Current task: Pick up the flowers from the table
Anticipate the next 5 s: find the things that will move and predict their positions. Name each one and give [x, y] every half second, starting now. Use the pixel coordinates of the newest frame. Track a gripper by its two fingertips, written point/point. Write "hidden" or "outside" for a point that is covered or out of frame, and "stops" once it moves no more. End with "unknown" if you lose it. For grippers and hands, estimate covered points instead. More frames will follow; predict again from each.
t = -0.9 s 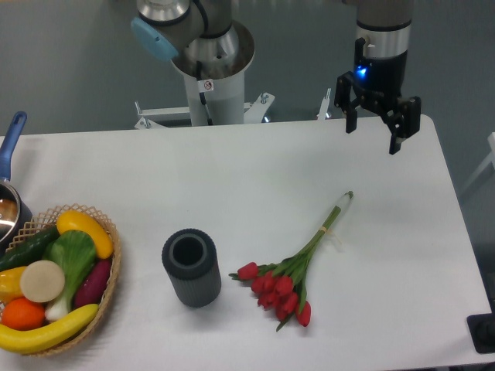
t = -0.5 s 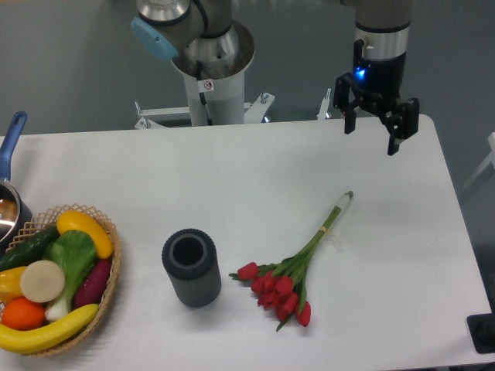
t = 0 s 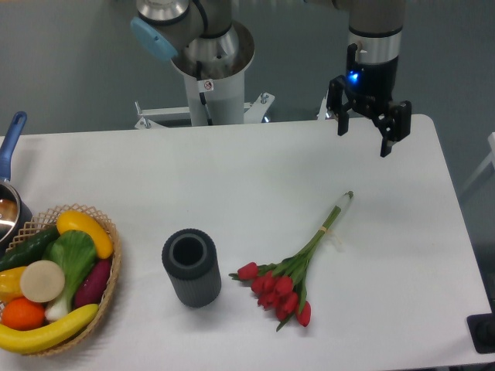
gripper: [383, 154]/[344, 134] [382, 157]/[340, 139] [358, 186]/[315, 168] [356, 214]/[313, 197] [331, 247]/[293, 227] [323, 258]/[286, 236] [320, 263]/[285, 242] [314, 266]/[280, 244] [314, 268]/[280, 246] [303, 264]/[288, 254] [301, 261]/[291, 255]

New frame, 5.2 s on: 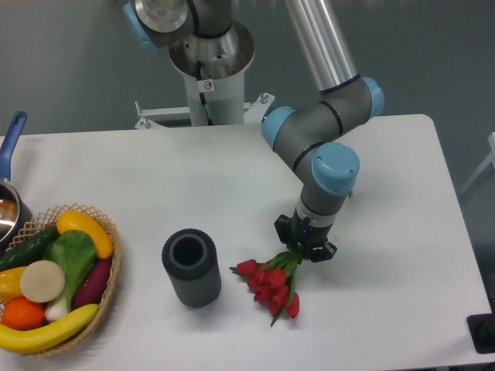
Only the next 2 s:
bunch of red tulips: [288, 266] [292, 259] [290, 245] [284, 217] [287, 206]
gripper: [301, 261]/[292, 255] [311, 252]/[300, 246] [309, 240]/[296, 234] [300, 225]/[285, 217] [300, 220]/[285, 211]

